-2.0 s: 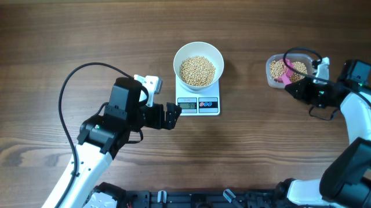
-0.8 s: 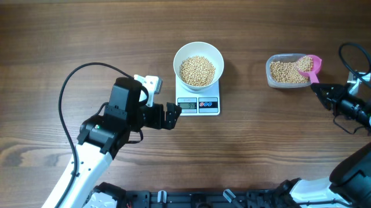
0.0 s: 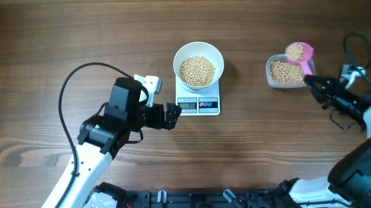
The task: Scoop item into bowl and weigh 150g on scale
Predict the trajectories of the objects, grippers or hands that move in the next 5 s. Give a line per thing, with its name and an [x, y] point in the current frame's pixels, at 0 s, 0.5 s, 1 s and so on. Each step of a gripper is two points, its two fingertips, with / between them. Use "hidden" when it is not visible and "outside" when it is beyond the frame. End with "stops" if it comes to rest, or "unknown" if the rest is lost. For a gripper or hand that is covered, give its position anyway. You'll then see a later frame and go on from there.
pink plastic scoop: [301, 57] [256, 48] [223, 48] [206, 54] [205, 55] [206, 53] [207, 51] [239, 44] [295, 48] [293, 72] [289, 72]
robot's right gripper: [305, 77]/[305, 77] [269, 62]/[269, 63] [229, 68]/[229, 68] [218, 71]/[219, 71] [220, 73]/[221, 72] [219, 73]/[219, 73] [220, 67]/[220, 67] [227, 61]/[227, 61] [304, 78]/[304, 78] [298, 88]/[298, 88] [295, 90]/[296, 90]

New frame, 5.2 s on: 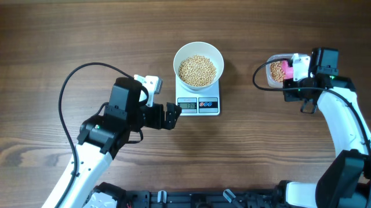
pink plastic scoop: [288, 72] [291, 70] [304, 72] [296, 71] [288, 71] [286, 70] [286, 70] [290, 69] [309, 64] [301, 54] [239, 44]
robot's right gripper: [289, 89]/[290, 89] [292, 86]/[292, 86] [305, 88]/[305, 88] [294, 88]/[295, 88] [285, 88]/[285, 88] [284, 87]/[284, 87] [283, 85]/[283, 85] [291, 84]/[291, 84] [309, 82]/[309, 82] [302, 75]/[301, 75] [250, 66]/[250, 66]

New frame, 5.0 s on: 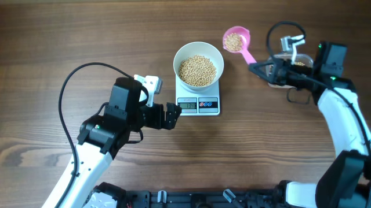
pink plastic scoop: [239, 44] [213, 54] [214, 53] [211, 55] [209, 56] [212, 55] [210, 56] [212, 54] [213, 52] [207, 53] [208, 53]
robot's right gripper: [250, 66]/[250, 66] [224, 74]/[224, 74] [226, 72]/[226, 72] [220, 77]/[220, 77] [221, 75]/[221, 74] [223, 74]/[223, 74] [221, 76]/[221, 76] [223, 74]/[223, 74] [223, 71]/[223, 71] [218, 72]/[219, 72] [218, 72]/[219, 72]

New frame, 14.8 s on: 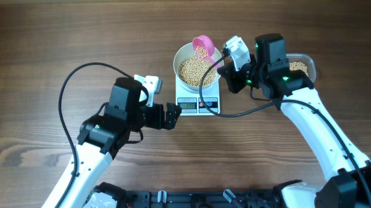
pink plastic scoop: [206, 50] [204, 50] [203, 50] [203, 50] [203, 48] [216, 40] [237, 28] [264, 26] [300, 37] [310, 59] [302, 63]
robot's right gripper: [219, 70]/[220, 70] [219, 69]/[219, 68] [219, 69]/[219, 69] [219, 69]/[219, 69] [219, 67]/[219, 67] [218, 67]/[218, 67] [224, 61]/[224, 61] [292, 42]/[292, 42] [306, 57]/[306, 57] [307, 78]/[307, 78] [301, 82]/[302, 82]

